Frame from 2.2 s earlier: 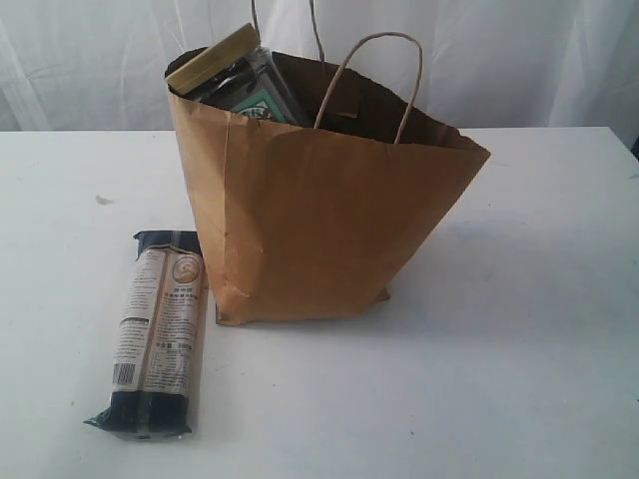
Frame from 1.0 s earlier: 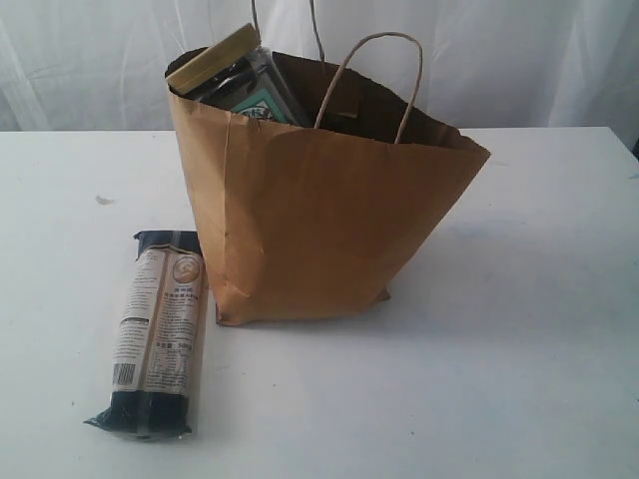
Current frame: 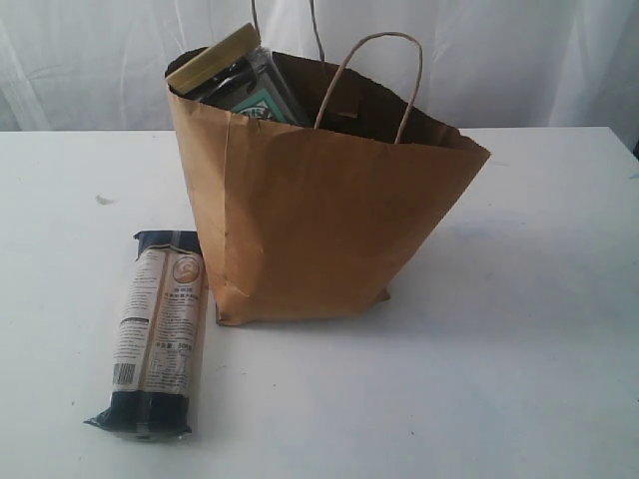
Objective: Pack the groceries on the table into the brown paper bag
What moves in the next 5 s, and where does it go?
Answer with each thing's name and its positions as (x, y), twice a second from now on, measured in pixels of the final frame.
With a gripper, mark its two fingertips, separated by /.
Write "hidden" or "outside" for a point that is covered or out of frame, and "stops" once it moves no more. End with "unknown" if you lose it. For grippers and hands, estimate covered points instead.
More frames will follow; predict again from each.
long noodle packet with dark blue ends: (157, 332) (157, 332) (157, 332) (157, 332) (157, 332) (157, 332) (157, 332) (130, 307) (65, 243) (35, 176) (148, 98)
robot's left gripper: outside outside outside (64, 320)/(68, 319) (108, 216)/(162, 216) (110, 248)/(187, 236) (122, 283)/(197, 270) (151, 271)/(188, 268) (105, 199)/(134, 207) outside outside

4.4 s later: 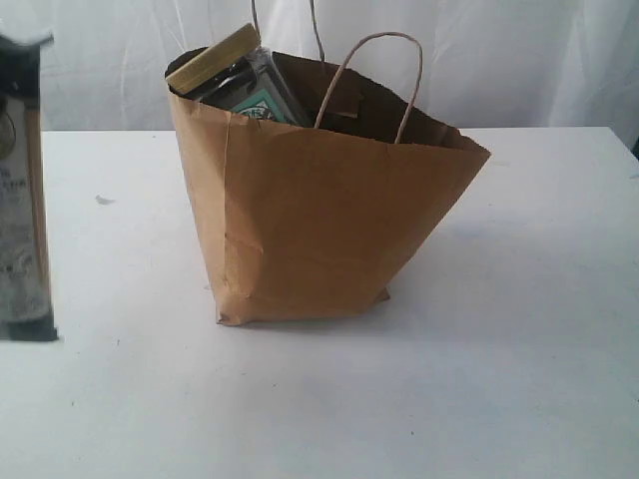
long noodle packet with dark blue ends: (12, 192) (126, 114) (239, 36) (291, 5) (278, 5) (290, 9) (317, 30) (345, 46) (371, 61) (377, 75) (365, 79)

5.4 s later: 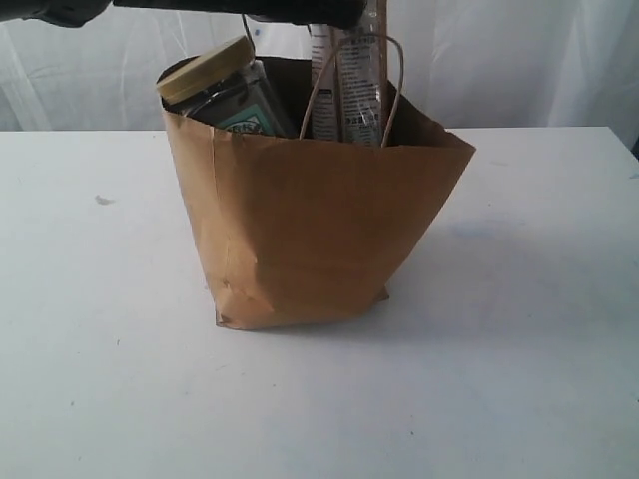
long noodle packet with dark blue ends: (348, 79) (356, 88) (355, 88) (352, 89) (342, 93) (333, 96) stops
robot's left gripper: outside (302, 9)/(350, 27) (285, 1)/(348, 25) outside outside outside outside outside outside stops

